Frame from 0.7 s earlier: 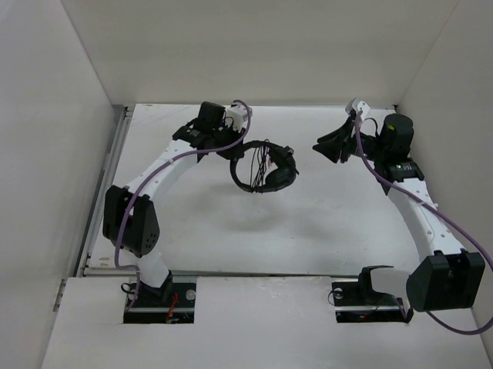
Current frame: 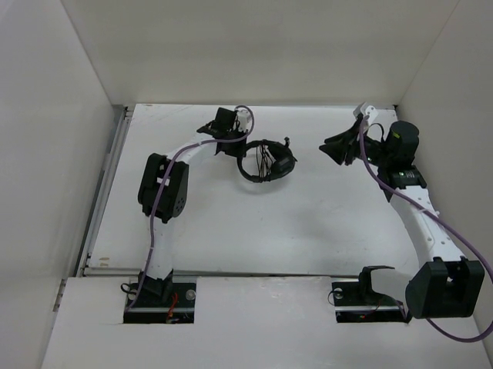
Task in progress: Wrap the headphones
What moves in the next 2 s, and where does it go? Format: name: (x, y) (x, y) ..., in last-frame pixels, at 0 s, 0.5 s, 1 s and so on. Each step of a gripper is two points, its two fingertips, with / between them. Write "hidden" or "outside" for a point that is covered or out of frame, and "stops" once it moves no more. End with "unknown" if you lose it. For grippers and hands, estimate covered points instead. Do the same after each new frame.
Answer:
robot's left gripper: (243, 154)/(245, 155) (232, 152)/(245, 155) (218, 112)/(245, 124) (123, 176)/(154, 172) (89, 190)/(124, 181)
robot's right gripper: (319, 146)/(324, 140) (326, 145)/(331, 140) (353, 143)/(363, 138) (386, 154)/(417, 154) (391, 174)/(424, 177)

